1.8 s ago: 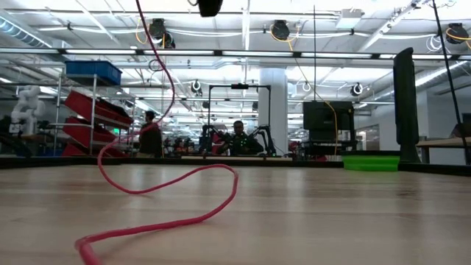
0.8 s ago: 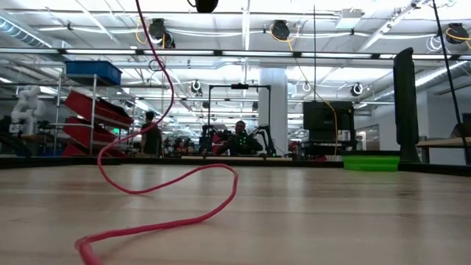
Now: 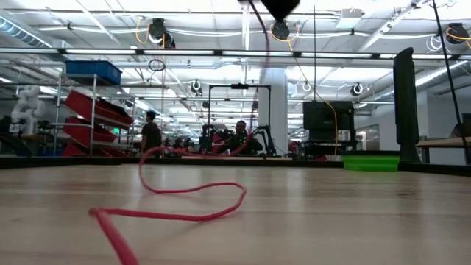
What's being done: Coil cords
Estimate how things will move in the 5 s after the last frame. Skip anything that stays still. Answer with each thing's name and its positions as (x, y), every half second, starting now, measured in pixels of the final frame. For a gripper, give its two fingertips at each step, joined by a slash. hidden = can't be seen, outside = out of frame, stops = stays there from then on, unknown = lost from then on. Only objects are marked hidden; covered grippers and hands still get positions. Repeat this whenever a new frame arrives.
red cord: (188, 183) (211, 180) (210, 179) (177, 172) (171, 170) (168, 168) (168, 168) (168, 168) (168, 168) (173, 170) (224, 172)
right gripper: (278, 21)/(282, 21) (301, 84)/(306, 86) (309, 88)/(314, 89) outside outside outside outside outside outside outside outside

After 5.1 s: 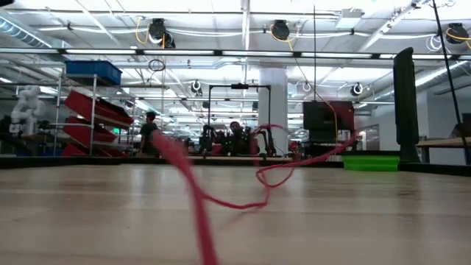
red cord: (247, 171) (300, 146) (313, 141) (344, 136) (313, 134) (212, 144) (112, 153) (115, 156) (110, 155) (112, 155) (123, 156)

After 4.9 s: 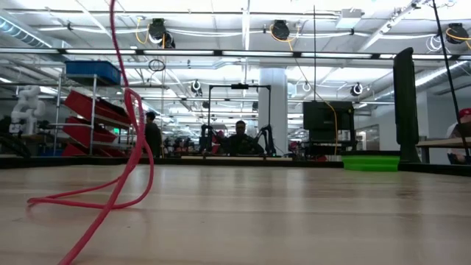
red cord: (116, 156) (151, 158) (140, 153) (138, 152) (141, 148) (137, 146) (133, 143) (129, 142) (125, 143) (117, 142) (106, 138)

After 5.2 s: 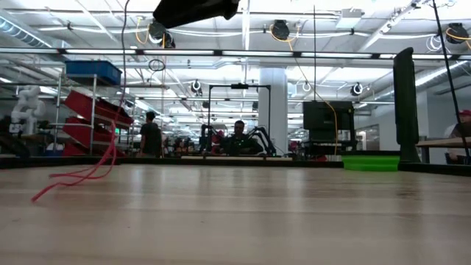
red cord: (102, 137) (97, 137) (98, 136) (99, 135) (102, 135) (104, 135) (105, 136) (112, 137) (151, 138) (186, 127) (216, 116)
right gripper: (154, 14)/(163, 24) (148, 31)/(158, 41) (143, 37)/(152, 48) (99, 43)/(115, 54) (76, 58)/(95, 67) (85, 62)/(102, 71) (97, 64)/(110, 70) (114, 66)/(118, 69) (152, 29)/(156, 32) outside outside

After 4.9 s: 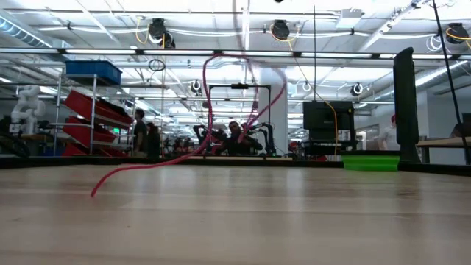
red cord: (215, 118) (219, 111) (222, 104) (229, 93) (230, 77) (182, 55) (131, 24) (140, 18) (129, 40) (118, 63) (144, 68)

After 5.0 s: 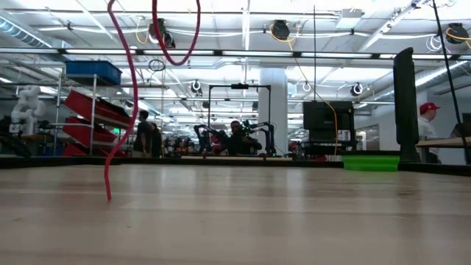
red cord: (144, 68) (160, 77) (160, 72) (159, 67) (157, 63) (149, 67) (162, 64) (197, 111) (206, 138) stops
right gripper: outside outside outside outside outside outside outside outside outside (203, 33)/(211, 47) (192, 46)/(202, 63)

